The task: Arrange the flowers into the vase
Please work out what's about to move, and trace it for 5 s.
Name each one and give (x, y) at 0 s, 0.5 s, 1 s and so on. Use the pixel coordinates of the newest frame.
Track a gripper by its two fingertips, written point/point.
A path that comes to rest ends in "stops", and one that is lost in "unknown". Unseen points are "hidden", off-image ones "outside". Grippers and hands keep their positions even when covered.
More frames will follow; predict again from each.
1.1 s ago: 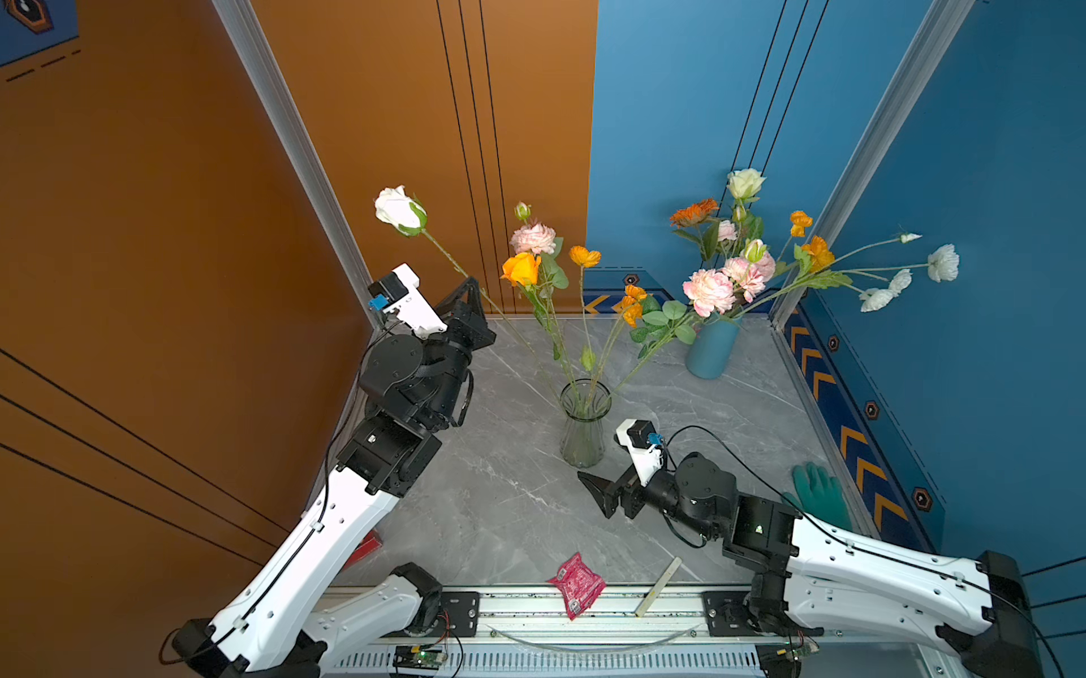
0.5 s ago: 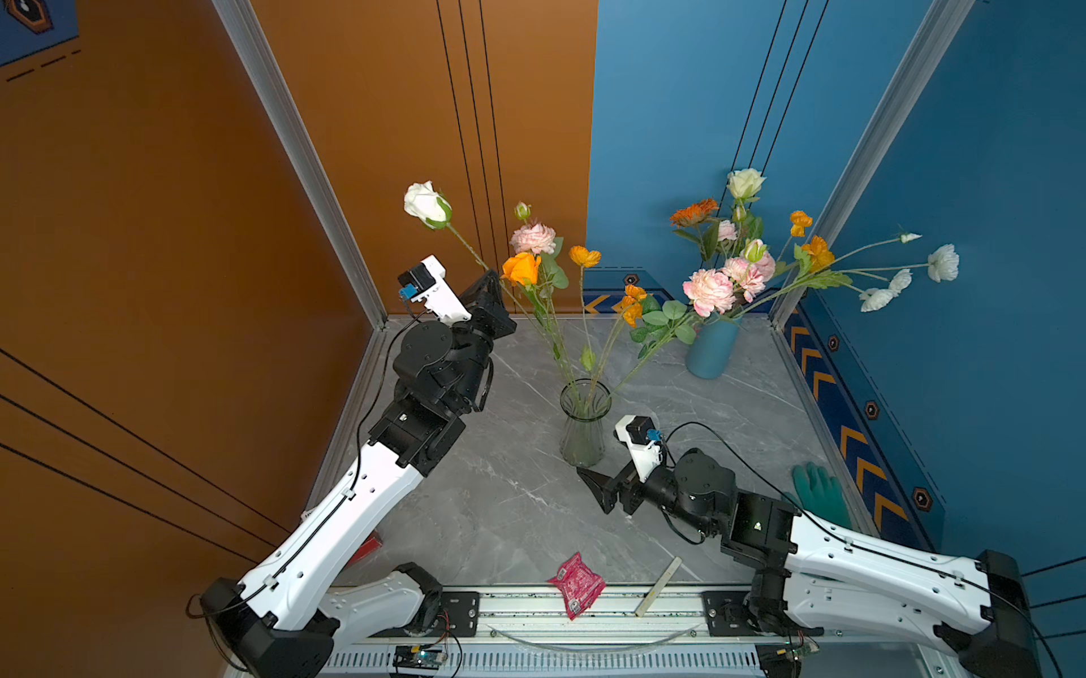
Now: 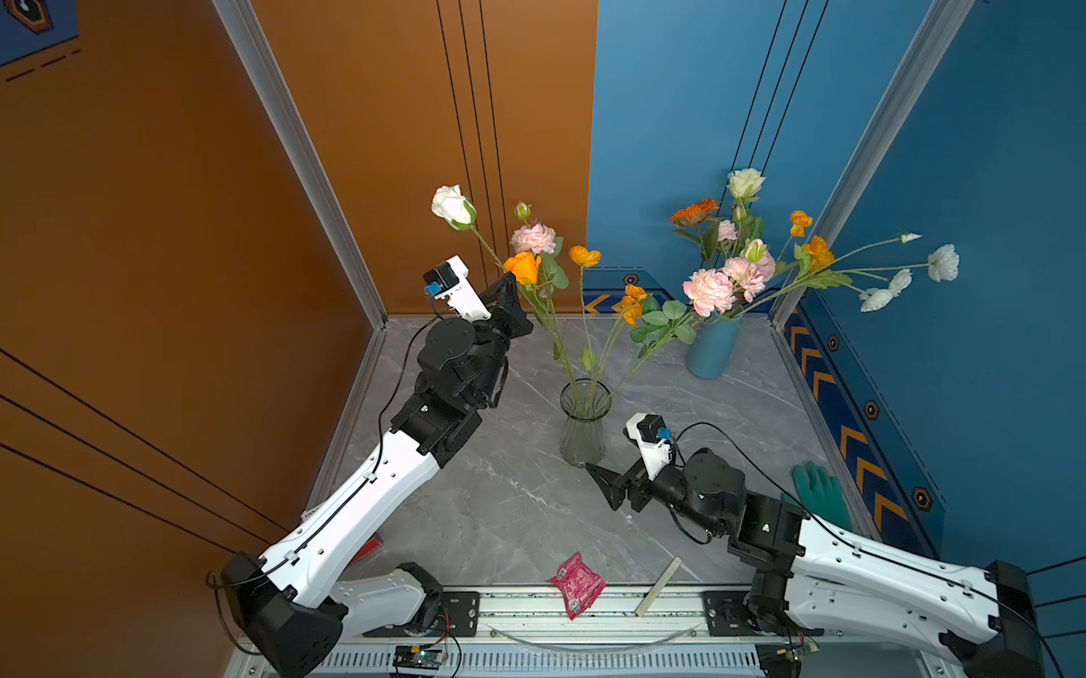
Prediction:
white rose with long stem: (502, 275) (540, 334) (552, 357) (545, 370) (538, 357) (540, 350) stops
robot's left gripper: (511, 276)/(513, 275) (545, 334)/(547, 333) (559, 358)/(561, 358) (551, 370)/(565, 375) (539, 379)/(578, 394) (518, 395)/(557, 413) (463, 420)/(509, 429) (423, 429)/(468, 420) (492, 418)/(530, 430) (505, 418)/(540, 434) (506, 420)/(541, 437)
robot's right gripper: (587, 466)/(623, 433) (591, 463)/(627, 431) (590, 465)/(625, 434) (589, 465)/(624, 435) (586, 467)/(621, 437) (598, 459)/(634, 431) (670, 445)/(712, 433) (696, 437)/(740, 441) (606, 467)/(636, 435) (570, 434)/(601, 403) (565, 417)/(587, 397)

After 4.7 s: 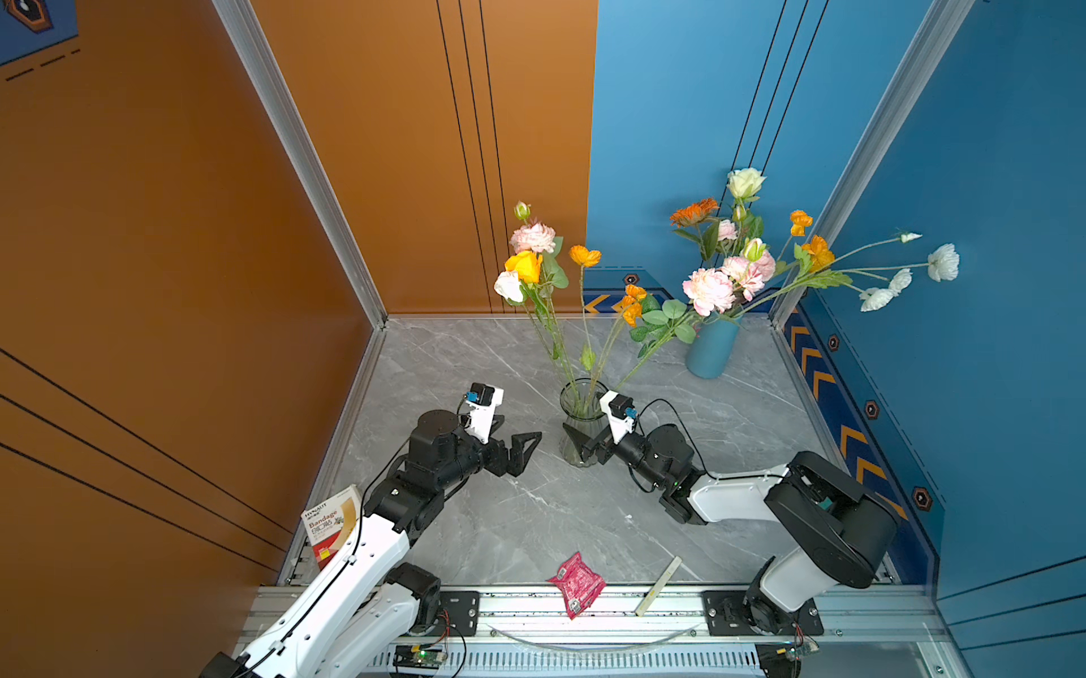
white rose with long stem: (541, 347) (537, 343) (539, 303) (543, 254) (557, 258) stops
clear glass vase with flowers: (584, 422) (579, 421) (574, 378) (568, 325) stops
robot's left gripper: (505, 419)/(540, 436) (506, 419)/(541, 436) (518, 380)/(551, 402) (517, 370)/(547, 391) (517, 368)/(546, 390) (516, 368)/(545, 389) (479, 361)/(514, 375) (414, 407)/(461, 402) (416, 426)/(458, 421) (420, 411)/(462, 407) (421, 410)/(463, 407)
robot's right gripper: (564, 425)/(596, 395) (566, 417)/(585, 399) (563, 364)/(583, 349) (558, 314)/(576, 302) (557, 318)/(576, 306) (560, 321)/(591, 302) (586, 388)/(619, 365) (686, 418)/(733, 407) (729, 439)/(773, 452) (705, 418)/(745, 422) (701, 403)/(743, 407)

